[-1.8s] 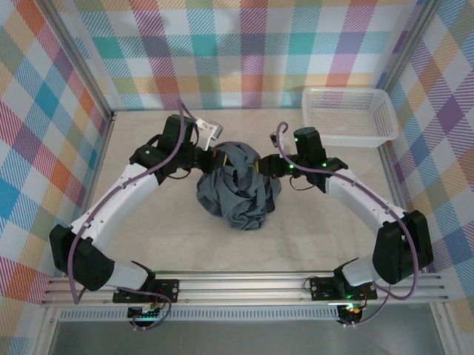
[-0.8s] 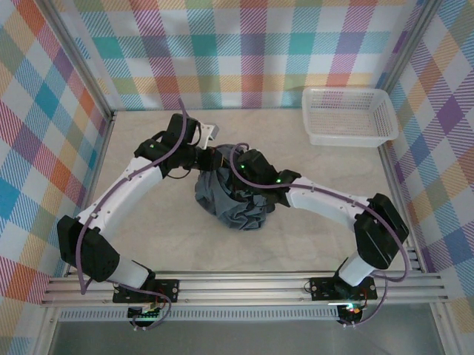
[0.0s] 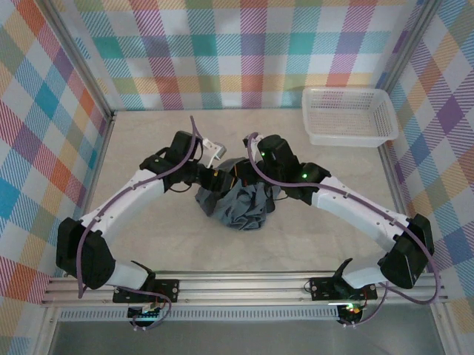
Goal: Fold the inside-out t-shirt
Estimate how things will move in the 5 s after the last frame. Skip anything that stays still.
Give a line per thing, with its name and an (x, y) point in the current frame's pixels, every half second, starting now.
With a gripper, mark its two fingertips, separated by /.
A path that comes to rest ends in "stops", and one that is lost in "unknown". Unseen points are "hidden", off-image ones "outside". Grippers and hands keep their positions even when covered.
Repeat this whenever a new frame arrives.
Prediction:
robot's left gripper: (218, 175)/(232, 182) (200, 152)/(200, 152) (171, 160)/(184, 156) (219, 178)/(241, 178) (216, 174)/(217, 174) (225, 169)/(226, 169) (200, 165)/(209, 162) (218, 190)/(231, 196) (220, 178)/(228, 181) (233, 171)/(234, 171) (234, 163)/(235, 163)
robot's right gripper: (237, 167)/(237, 167) (254, 163)/(256, 163) (257, 190)/(268, 190) (255, 190)/(255, 190) (274, 209)/(275, 209) (240, 183)/(255, 175) (242, 182)/(242, 182) (240, 186)/(240, 186) (240, 184)/(240, 184) (248, 170)/(249, 170) (240, 182)/(249, 175)

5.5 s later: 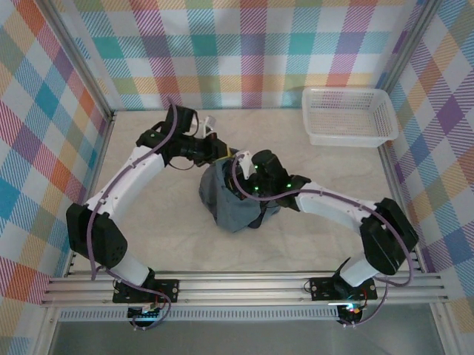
grey t-shirt: (237, 193) (234, 200) (236, 200) (236, 202) (236, 204) (236, 203) (238, 201) stops
robot's left gripper: (228, 154)/(228, 154) (204, 164)/(215, 160) (224, 168)/(234, 166) (230, 151)/(230, 151) (235, 171)/(235, 171) (226, 155)/(226, 155) (215, 167)/(225, 168) (244, 180)/(250, 180) (249, 168)/(250, 168) (250, 169)/(251, 169) (221, 165)/(228, 163)
robot's right gripper: (230, 180)/(230, 180) (239, 179)/(239, 179) (241, 177)/(241, 177) (250, 208)/(258, 203) (241, 179)/(250, 168) (240, 178)/(240, 178) (244, 159)/(245, 159) (251, 162)/(251, 162) (263, 162)/(267, 166) (255, 174)/(267, 176) (257, 167)/(257, 167)

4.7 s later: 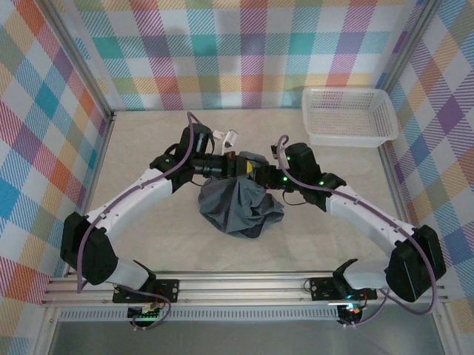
robot's left gripper: (250, 168)/(250, 168) (209, 168)/(219, 165) (237, 164)/(246, 166) (245, 157)/(245, 157) (239, 163)/(240, 163) (239, 157)/(239, 157) (216, 152)/(222, 148) (204, 179)/(213, 174) (232, 181)/(233, 181) (220, 156)/(220, 156) (231, 160)/(231, 160)
robot's right gripper: (254, 175)/(257, 175) (257, 164)/(257, 164) (254, 164)/(254, 164) (257, 169)/(259, 169) (263, 177)/(269, 175) (248, 178)/(253, 176) (243, 177)/(243, 177) (252, 175)/(253, 175) (251, 178)/(251, 178) (265, 192)/(273, 192) (247, 168)/(255, 166)

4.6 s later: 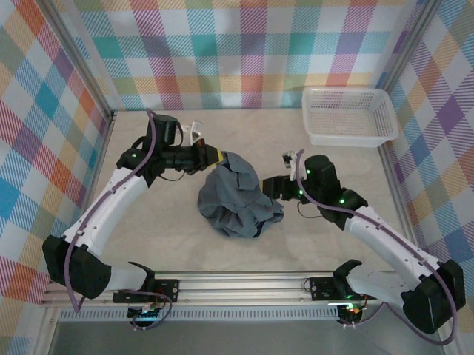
grey t-shirt: (237, 198) (242, 199) (246, 203) (250, 209) (236, 187) (207, 152) (204, 188) (206, 186) (211, 175) (216, 175) (219, 177)
robot's left gripper: (222, 159)/(222, 159) (236, 159)/(236, 158) (302, 204)/(309, 208) (201, 147)/(224, 144) (220, 172)/(220, 172) (224, 136)/(224, 136) (214, 175)/(234, 179) (163, 186)/(179, 174) (179, 181)/(193, 172) (193, 187)/(214, 189) (218, 159)/(224, 160)
robot's right gripper: (261, 184)/(270, 182) (262, 166)/(262, 166) (330, 120)/(354, 130) (260, 163)/(280, 167) (251, 174)/(251, 174) (269, 120)/(269, 120) (260, 153)/(267, 154) (204, 220)/(216, 214) (222, 174)/(222, 174) (239, 162)/(239, 162) (235, 158)/(235, 158)

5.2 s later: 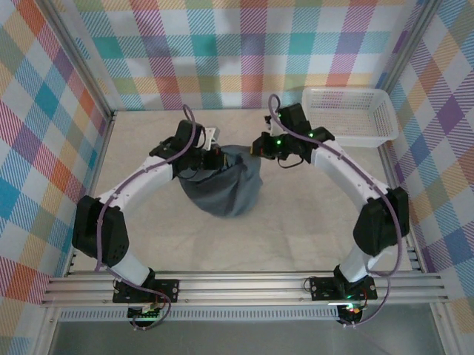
grey t-shirt: (221, 178) (216, 181) (211, 180) (213, 180) (219, 184) (221, 184) stops
robot's left gripper: (222, 159)/(222, 159) (215, 170)/(216, 170) (220, 159)/(220, 159) (193, 160)/(200, 158) (199, 180)/(211, 184) (219, 176)/(227, 179) (227, 173)/(227, 173) (233, 167)/(233, 167) (234, 168)/(234, 168) (216, 164)/(219, 163) (202, 167)/(212, 168)
robot's right gripper: (253, 151)/(253, 151) (270, 162)/(275, 164) (221, 180)/(232, 184) (233, 179)/(233, 178) (239, 176)/(240, 176) (237, 177)/(237, 177) (248, 172)/(249, 172) (265, 176)/(273, 176) (241, 176)/(251, 169) (236, 172)/(236, 172) (236, 170)/(236, 170)

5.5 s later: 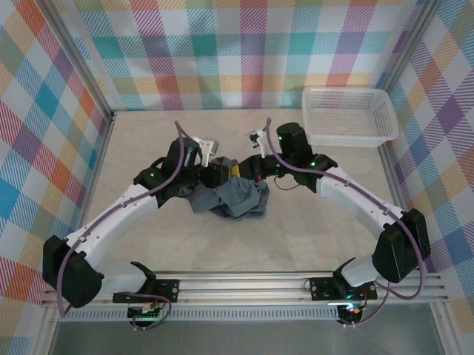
robot's left gripper: (218, 170)/(227, 172) (220, 157)/(220, 157) (227, 160)/(227, 160) (223, 159)/(223, 159) (211, 160)/(211, 160) (199, 186)/(206, 181) (211, 190)/(221, 178) (206, 187)/(216, 179) (170, 182)/(184, 174) (165, 187)/(179, 179) (165, 188)/(180, 180)
robot's right gripper: (233, 171)/(233, 171) (249, 169)/(250, 169) (241, 180)/(249, 179) (238, 183)/(241, 182) (234, 187)/(234, 187) (239, 183)/(239, 183) (237, 187)/(237, 187) (234, 200)/(242, 197) (219, 204)/(224, 194) (221, 210)/(224, 196) (221, 203)/(221, 203)

